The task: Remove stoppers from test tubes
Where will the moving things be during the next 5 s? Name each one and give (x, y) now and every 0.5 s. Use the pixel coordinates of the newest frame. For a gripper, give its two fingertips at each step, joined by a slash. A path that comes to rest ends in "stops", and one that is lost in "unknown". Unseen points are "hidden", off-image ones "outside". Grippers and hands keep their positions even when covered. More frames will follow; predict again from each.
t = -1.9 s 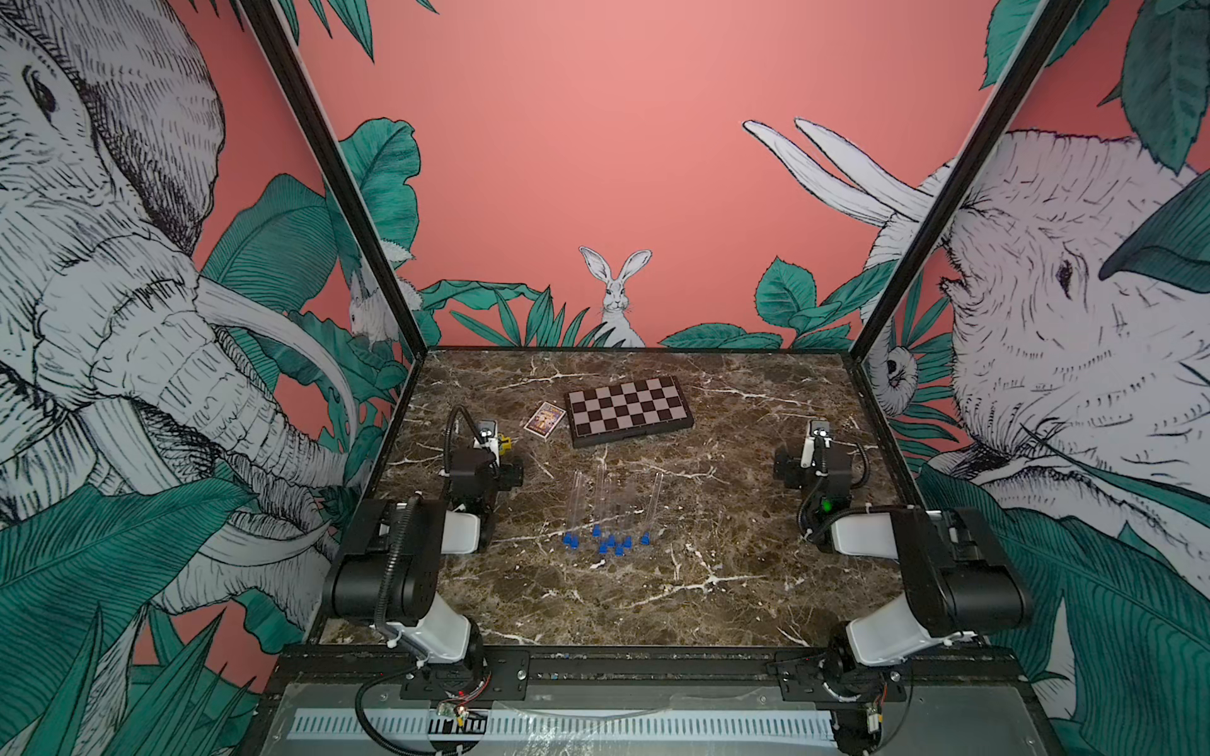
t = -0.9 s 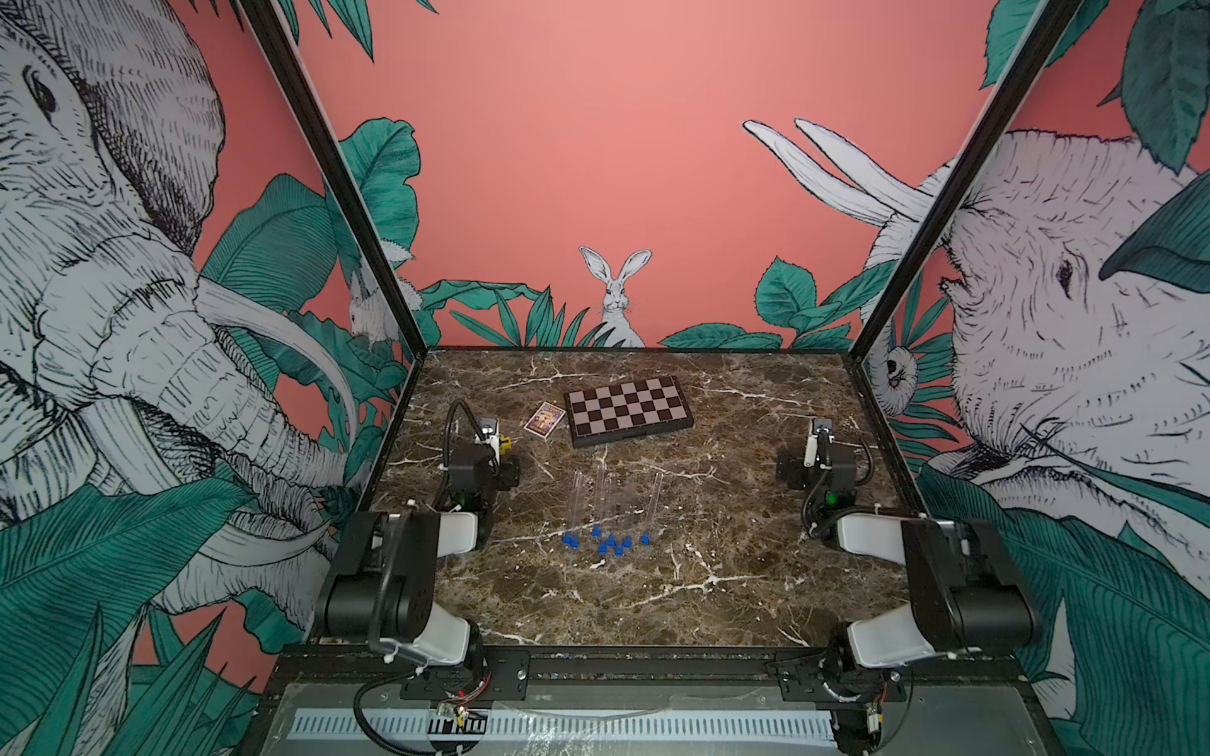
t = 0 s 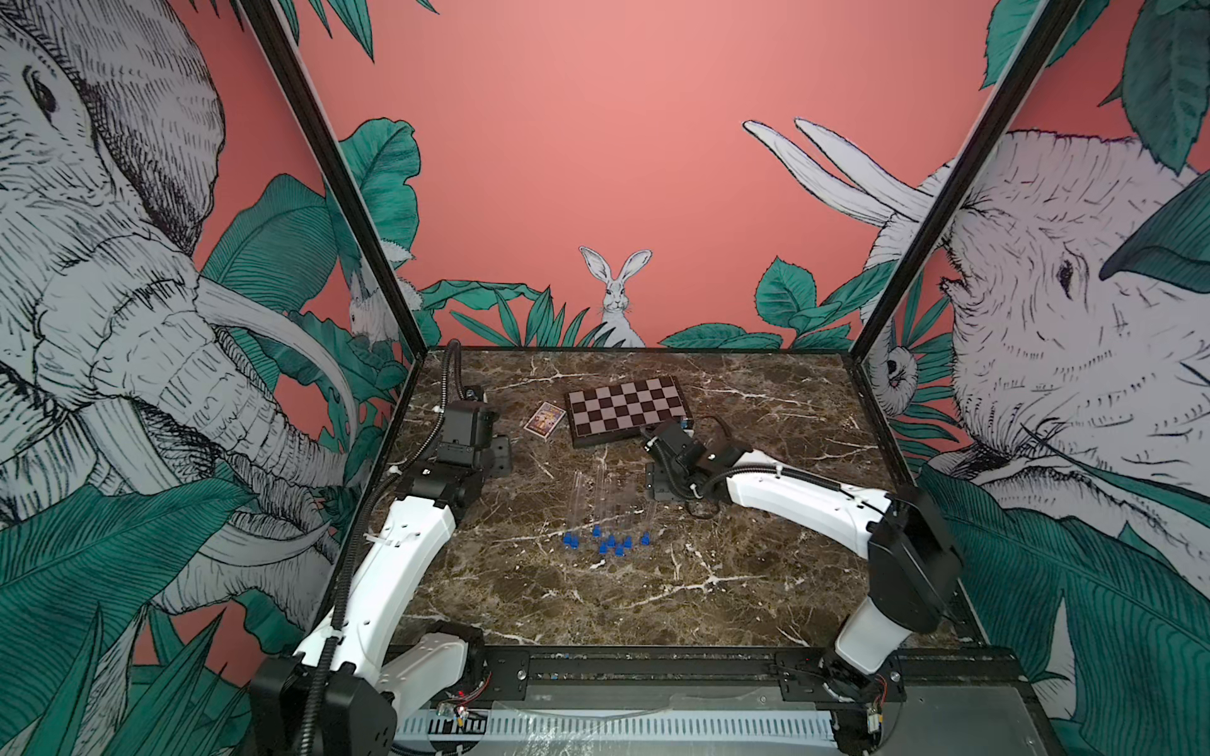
clear test tube: (654, 503) (654, 503) (654, 503) (655, 501) (660, 494) (663, 474) (666, 446) (672, 438) (668, 438) (666, 437) (657, 439)
blue stopper: (647, 539) (647, 539) (647, 539) (648, 537) (657, 529) (667, 513) (675, 497) (681, 480) (672, 480) (668, 479) (657, 482)
left gripper: (471, 444)/(507, 444) (469, 447)/(505, 447) (467, 450)/(503, 450) (469, 450)/(504, 450) (477, 450)/(510, 452) (524, 440)/(546, 448) (610, 421)/(616, 437) (652, 415)/(658, 433) (659, 413)/(665, 433) (660, 420)/(664, 436) (657, 424)/(661, 439)
right gripper: (654, 495)/(675, 491) (647, 501)/(670, 499) (642, 507)/(665, 505) (648, 507)/(663, 507) (654, 501)/(667, 501) (659, 484)/(671, 483) (666, 460)/(678, 459) (671, 454)/(682, 452) (665, 451)/(675, 449) (662, 448)/(672, 446) (653, 450)/(662, 449)

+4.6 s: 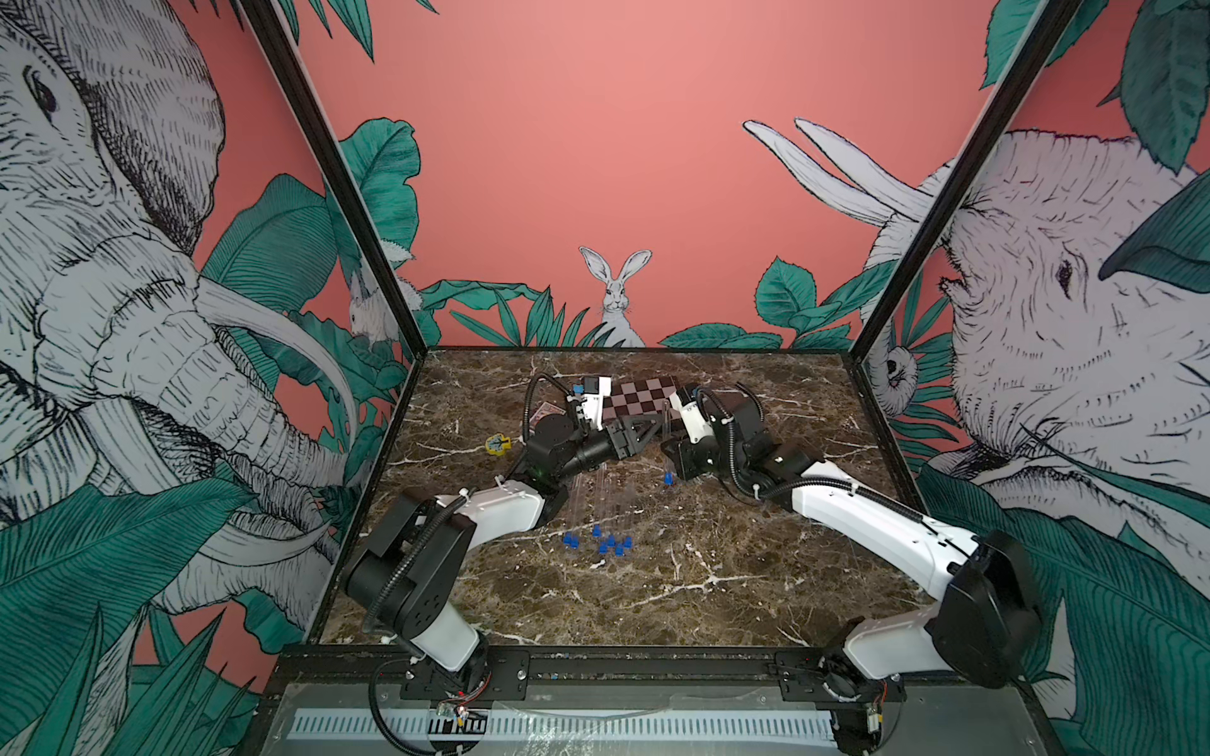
clear test tube: (665, 437) (655, 440) (651, 440) (644, 427) (640, 415) (637, 404) (634, 393) (636, 391) (643, 394) (646, 380) (649, 408)
blue stopper: (667, 478) (655, 483) (660, 485) (660, 469) (662, 454) (664, 441) (667, 428) hidden hidden hidden hidden
left gripper: (660, 421)/(664, 437) (657, 425)/(660, 440) (652, 428)/(655, 439) (641, 415)/(647, 423) (635, 404)/(641, 412) (631, 394)/(637, 401) (627, 384)/(632, 391) (630, 385)/(636, 392) (641, 392)/(645, 399) (616, 423)/(622, 438) (629, 436)/(629, 459)
right gripper: (662, 448)/(671, 446) (651, 451)/(660, 449) (648, 452)/(659, 447) (686, 435)/(690, 423) (686, 429)/(689, 417) (674, 426)/(678, 417) (662, 424)/(668, 416) (660, 420)/(665, 411) (667, 420)/(672, 410) (672, 398)/(676, 390) (674, 417)/(676, 410)

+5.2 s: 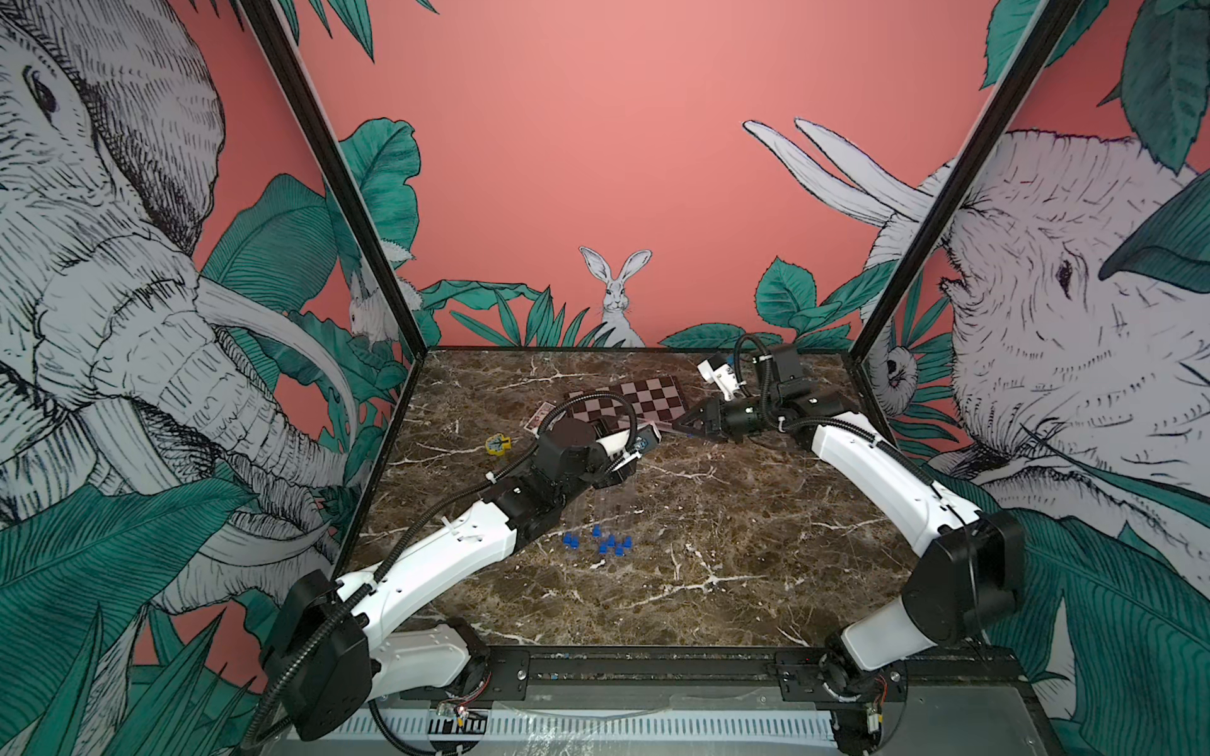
clear test tube: (650, 423) (651, 446) (654, 449) (652, 452) (654, 444) (661, 429) stops
blue stopper: hidden hidden hidden hidden (686, 431) (692, 408) stops
left gripper: (639, 438)/(635, 465) (650, 446)/(649, 469) (652, 446)/(652, 469) (650, 448)/(654, 465) (650, 446)/(656, 455) (659, 429)/(664, 438) stops
right gripper: (675, 429)/(675, 421) (673, 441)/(673, 431) (675, 444)/(675, 434) (671, 442)/(671, 431) (711, 412)/(711, 401) (701, 420)/(703, 407) (701, 408)/(705, 395) stops

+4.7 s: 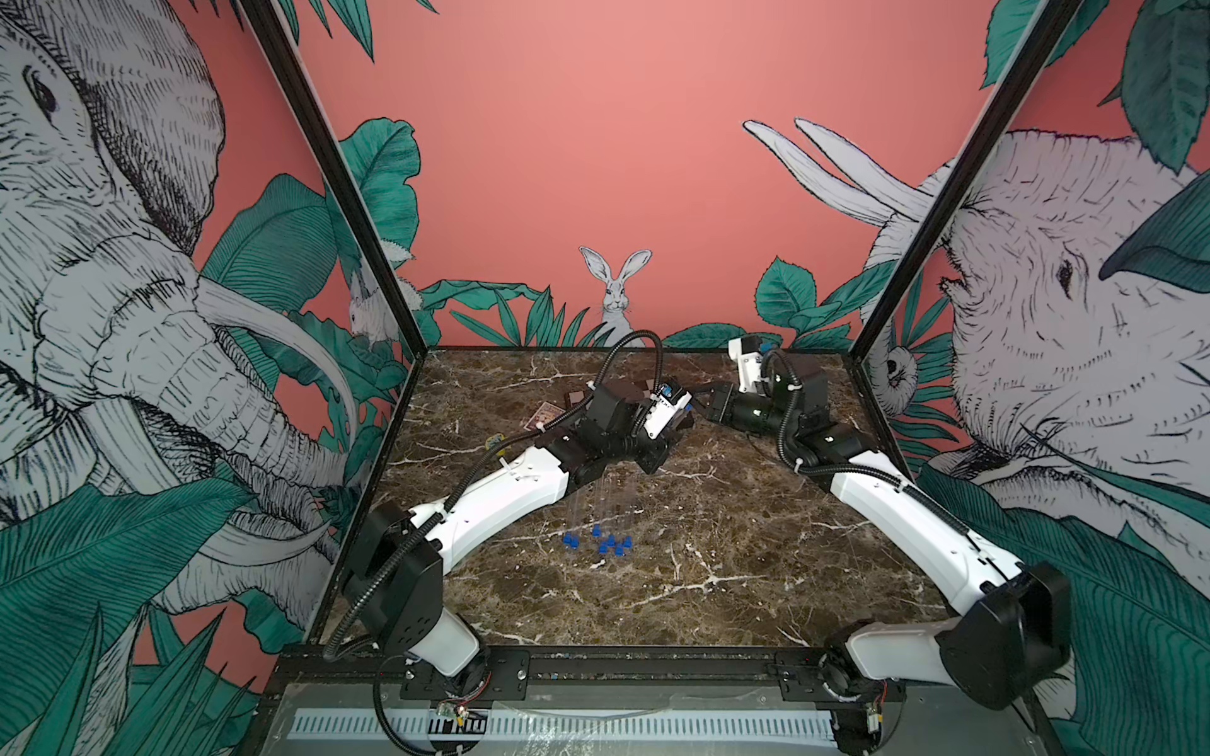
right gripper: (692, 408)/(696, 395) (693, 408)/(696, 396) (694, 408)/(696, 398) (694, 408)/(696, 399) (694, 408)/(696, 397) (720, 398)/(726, 383) (715, 389)/(723, 375) (707, 396)/(713, 383) (699, 408)/(703, 394) stops

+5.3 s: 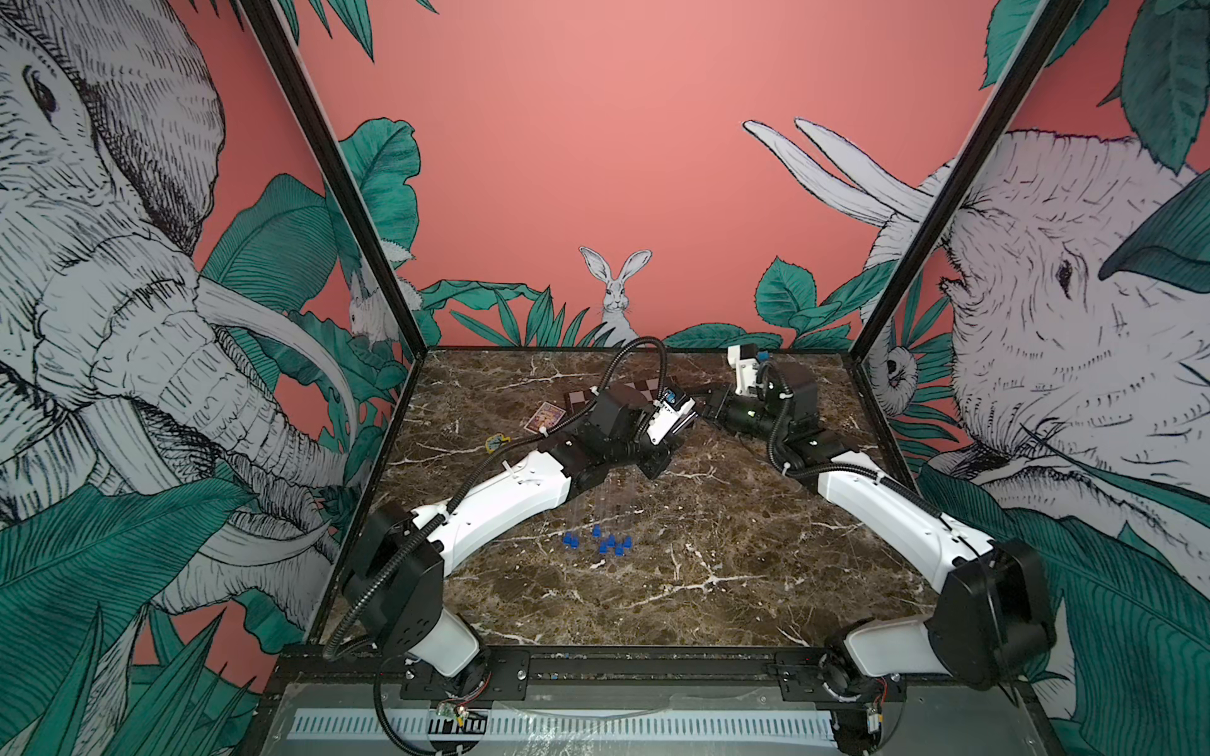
blue stopper: (701, 408) (703, 408) (709, 411) (724, 404) (741, 394) (751, 387) hidden hidden hidden hidden hidden
right gripper: (698, 412)/(700, 403) (701, 412)/(703, 403) (707, 415)/(709, 406) (722, 408)/(725, 398) (739, 397)/(742, 388) (749, 397)/(753, 387) (745, 429)/(750, 422) (736, 471)/(743, 468) (734, 482)/(741, 480) stops

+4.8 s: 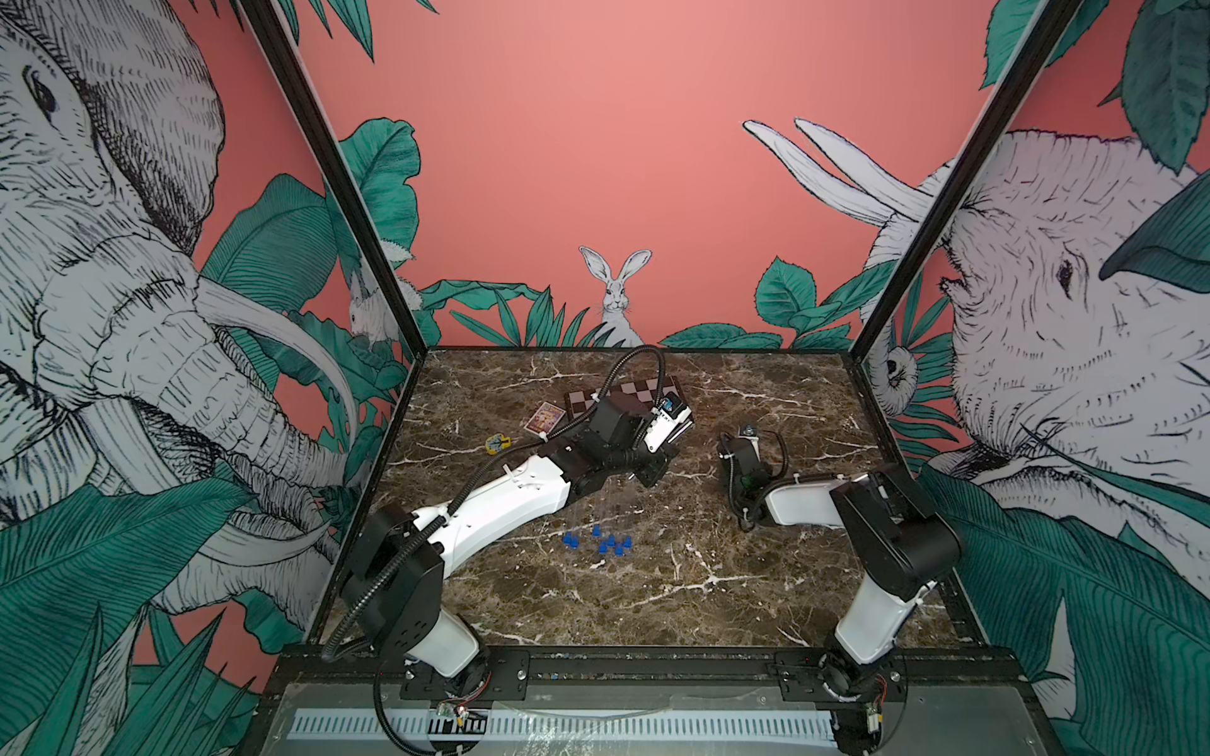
clear test tube: (664, 440) (664, 440) (664, 440) (673, 435) (722, 467) (728, 470) (728, 472) (721, 476) stops
left gripper: (662, 442)/(667, 452) (662, 442)/(667, 452) (662, 442)/(667, 452) (671, 437)/(677, 446) (722, 469)/(730, 476) (726, 470)/(735, 476) (723, 471)/(734, 476) (714, 473)/(726, 480) (707, 476)/(722, 484) stops
right gripper: (734, 482)/(745, 480) (732, 482)/(749, 480) (730, 480)/(749, 478) (732, 446)/(752, 444) (824, 427)/(843, 421) (829, 440)/(849, 433) stops

